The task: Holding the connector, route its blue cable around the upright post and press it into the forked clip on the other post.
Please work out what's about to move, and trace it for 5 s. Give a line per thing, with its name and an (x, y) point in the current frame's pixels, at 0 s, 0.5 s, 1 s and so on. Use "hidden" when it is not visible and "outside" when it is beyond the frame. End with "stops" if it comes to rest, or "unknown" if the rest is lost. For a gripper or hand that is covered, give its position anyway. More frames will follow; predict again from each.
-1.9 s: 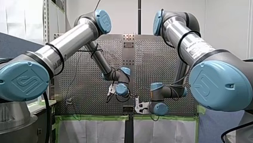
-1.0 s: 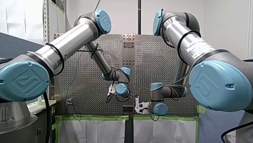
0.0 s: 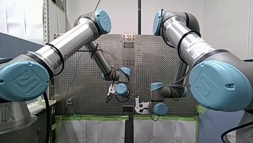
thin blue cable with connector: (135, 97) (135, 97) (135, 97) (135, 97) (135, 97) (135, 99) (136, 100) (136, 101) (136, 102) (135, 99) (133, 95)
robot's left gripper: (127, 94) (127, 94) (127, 94) (127, 94) (127, 94) (127, 94) (126, 103) (126, 103) (126, 103) (122, 99) (118, 90)
robot's right gripper: (144, 106) (144, 106) (144, 106) (144, 106) (144, 106) (144, 106) (144, 105) (145, 107) (149, 120) (149, 114) (148, 102)

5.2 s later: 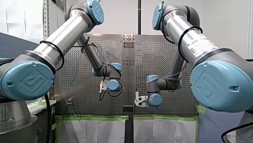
thin blue cable with connector: (132, 94) (132, 94) (132, 98) (133, 98) stops
robot's left gripper: (118, 88) (120, 89) (120, 94) (122, 94) (124, 94) (125, 97) (125, 94) (126, 94) (127, 92) (125, 96) (125, 96)
robot's right gripper: (147, 101) (151, 104) (154, 105) (156, 103) (158, 103) (159, 103) (159, 103) (155, 103) stops

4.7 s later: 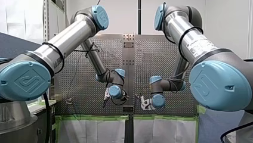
robot's left gripper: (125, 97) (125, 98) (126, 96) (126, 93) (128, 87) (128, 86) (127, 87) (126, 88) (125, 90) (126, 95) (129, 92)
robot's right gripper: (156, 104) (157, 103) (159, 102) (158, 99) (159, 94) (162, 94) stops

